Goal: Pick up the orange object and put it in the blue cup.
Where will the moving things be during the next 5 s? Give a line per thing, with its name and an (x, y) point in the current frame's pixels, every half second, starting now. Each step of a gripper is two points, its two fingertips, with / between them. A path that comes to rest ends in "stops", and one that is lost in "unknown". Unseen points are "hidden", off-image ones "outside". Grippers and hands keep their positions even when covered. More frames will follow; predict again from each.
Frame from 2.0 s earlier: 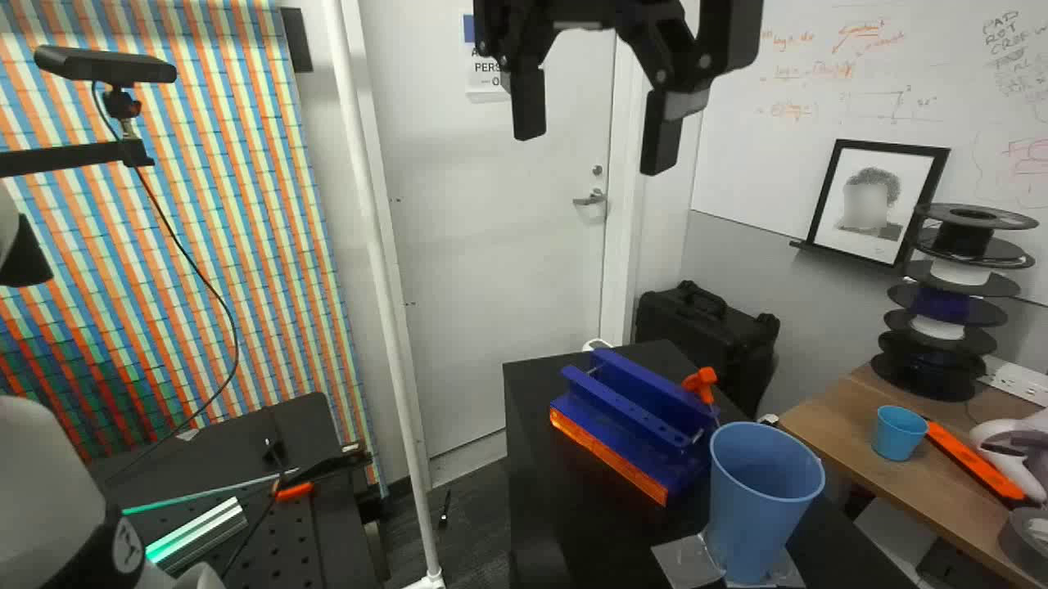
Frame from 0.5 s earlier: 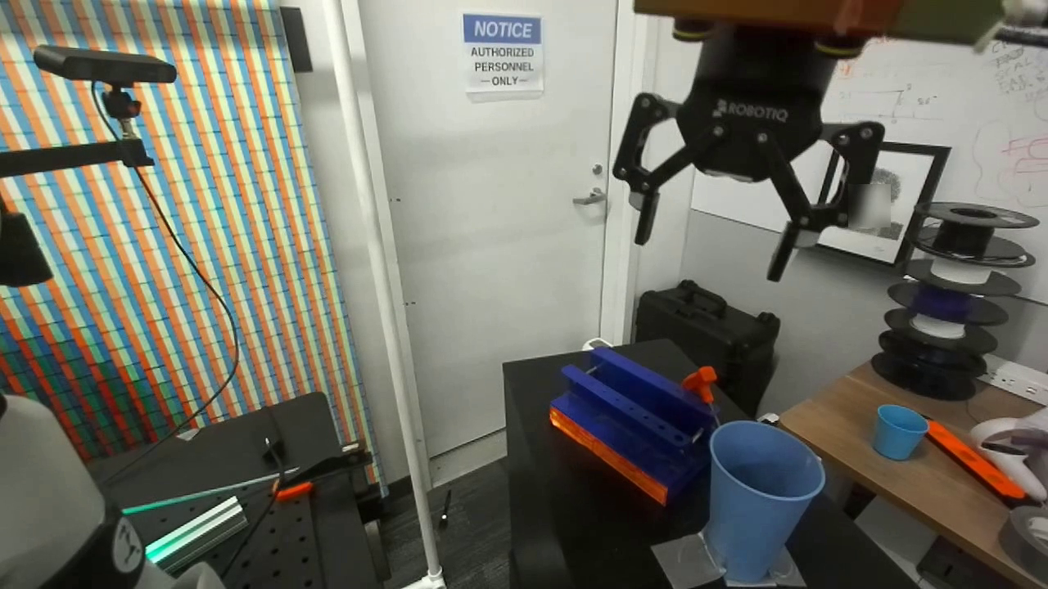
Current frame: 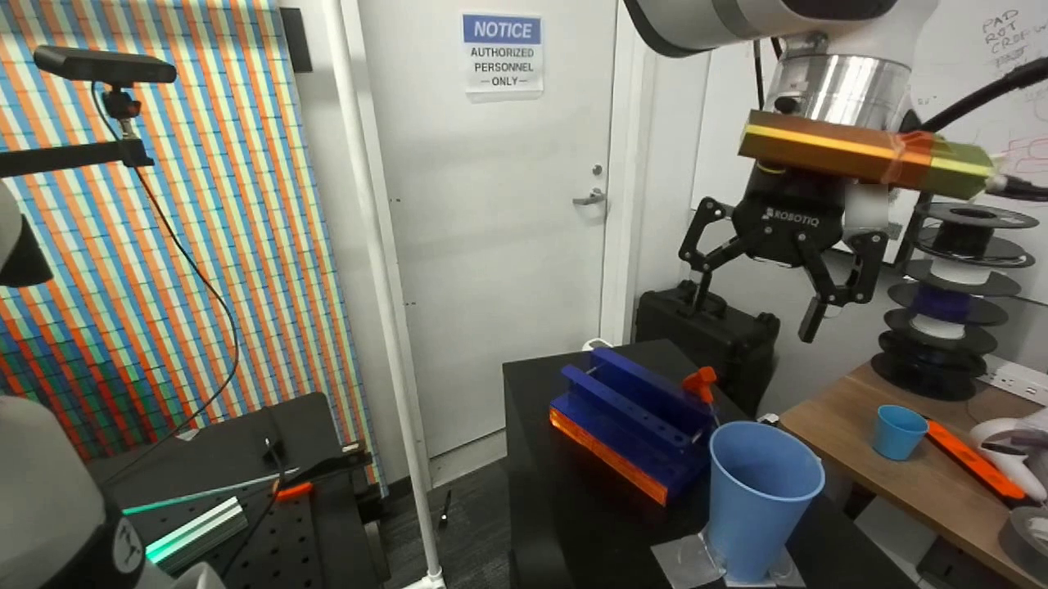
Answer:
gripper: (802, 342)/(702, 315) (787, 371)/(701, 352) (779, 395)/(701, 382) (755, 387)/(686, 379) (752, 399)/(715, 396) (749, 408)/(741, 407) (776, 366)/(731, 365) (780, 373)/(720, 370) (781, 337)/(722, 347) (745, 344)/(697, 355) (741, 366)/(692, 374)

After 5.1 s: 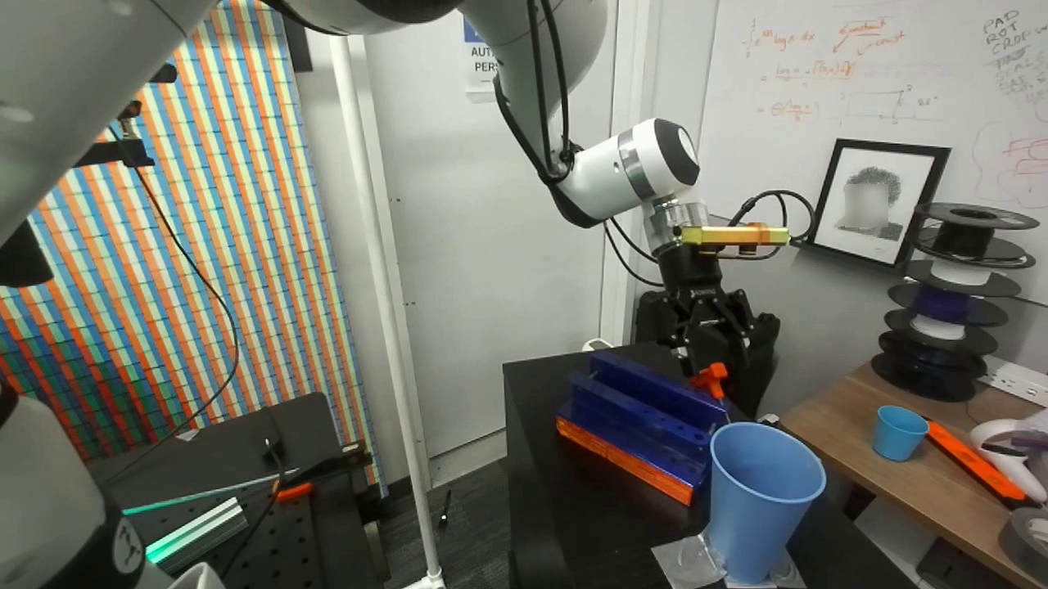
orange T-handle hex key: (717, 391) (720, 387) (717, 378) (700, 366) (688, 360) (689, 360) (686, 355) (678, 351) (670, 347) (656, 329) (640, 304)
blue and orange tool rack: (640, 425) (644, 424) (644, 417) (630, 406) (621, 398) stops
gripper: (742, 368)/(695, 376) (733, 377)/(714, 381) (719, 371)/(707, 373) (692, 349)/(682, 353) (683, 345)/(673, 349) (681, 345)/(672, 349) (674, 336)/(667, 341) (667, 333)/(660, 337) (659, 325)/(653, 330) (649, 308)/(642, 313) (633, 284)/(627, 290)

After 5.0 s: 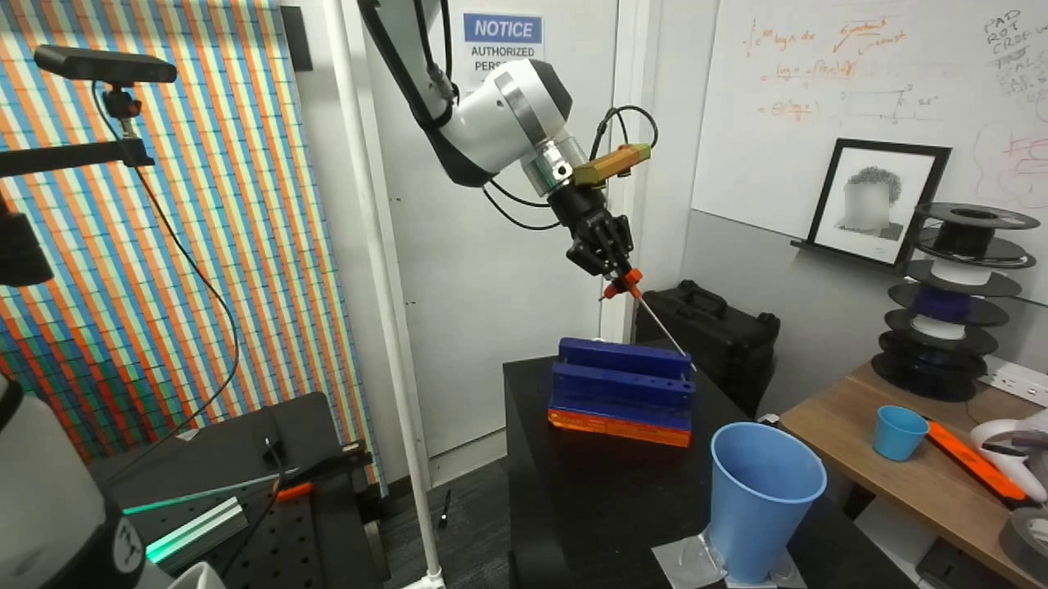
orange T-handle hex key: (640, 304) (626, 288) (609, 283) (618, 261) (653, 221) (668, 260) (680, 298) (678, 324) (698, 350) (702, 399) (721, 430)
gripper: (633, 284)/(627, 290) (617, 267)/(611, 273) (597, 262)/(592, 268) (605, 240)/(599, 248) (640, 198)/(630, 207) (677, 239)/(662, 249) (671, 257)/(654, 265) (670, 279)/(651, 287) (694, 301)/(672, 310) (699, 359)/(679, 366) (730, 377)/(689, 390)

